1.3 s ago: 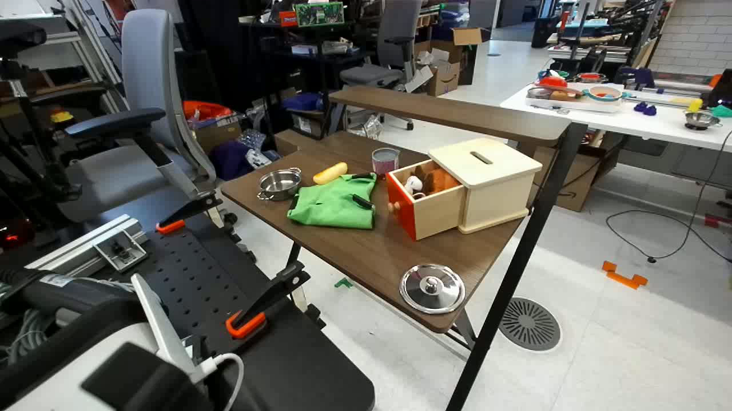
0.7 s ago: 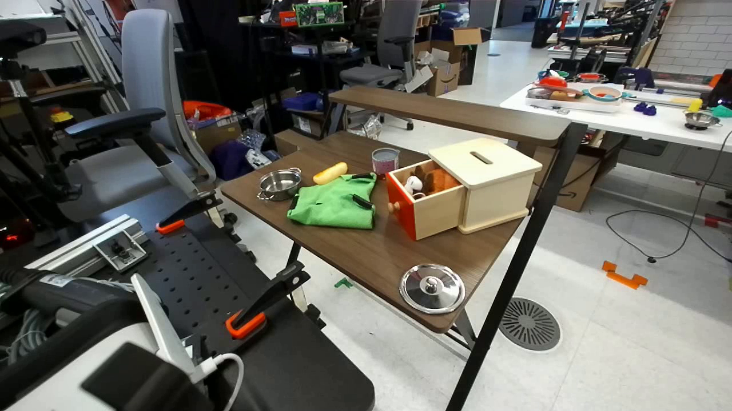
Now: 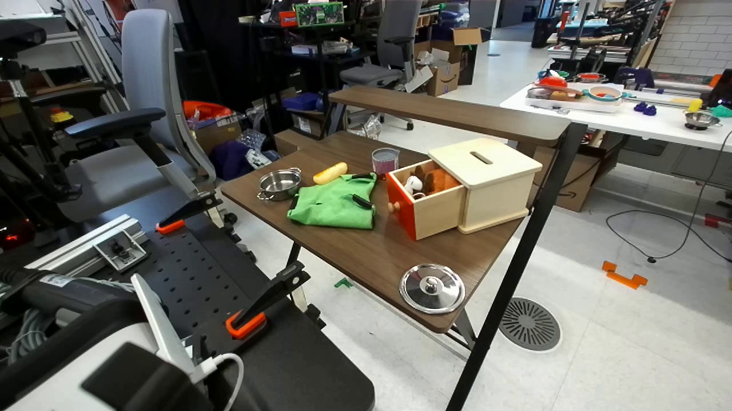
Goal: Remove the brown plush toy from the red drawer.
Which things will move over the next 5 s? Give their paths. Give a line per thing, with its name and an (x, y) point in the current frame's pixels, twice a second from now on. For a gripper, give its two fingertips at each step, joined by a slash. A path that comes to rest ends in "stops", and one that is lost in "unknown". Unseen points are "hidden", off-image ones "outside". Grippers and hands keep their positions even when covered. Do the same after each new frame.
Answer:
gripper: outside outside outside outside (342, 66)/(289, 61) (383, 140)/(343, 127) (411, 181)/(375, 164) (447, 183)/(410, 165) (444, 177)/(409, 160) (430, 187)/(400, 171) (417, 193)/(406, 186)

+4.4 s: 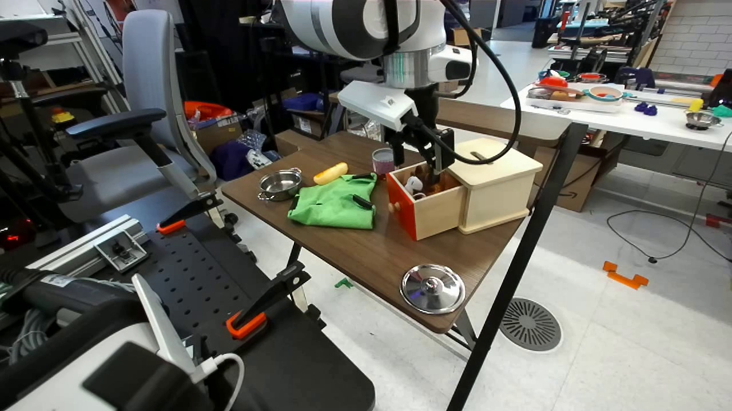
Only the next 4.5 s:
brown and white plush toy: (419, 183) (420, 171) (421, 159) (416, 156) (386, 191) (356, 225) (343, 247) (355, 251) (362, 253) (364, 252)
gripper: (433, 183)/(401, 166) (419, 193)/(404, 185) (416, 188)/(412, 185) (416, 158)/(411, 156) (360, 186)/(355, 183) (332, 234)/(327, 230) (344, 260)/(340, 256) (357, 265)/(352, 260) (373, 263)/(357, 248) (386, 257)/(354, 229)

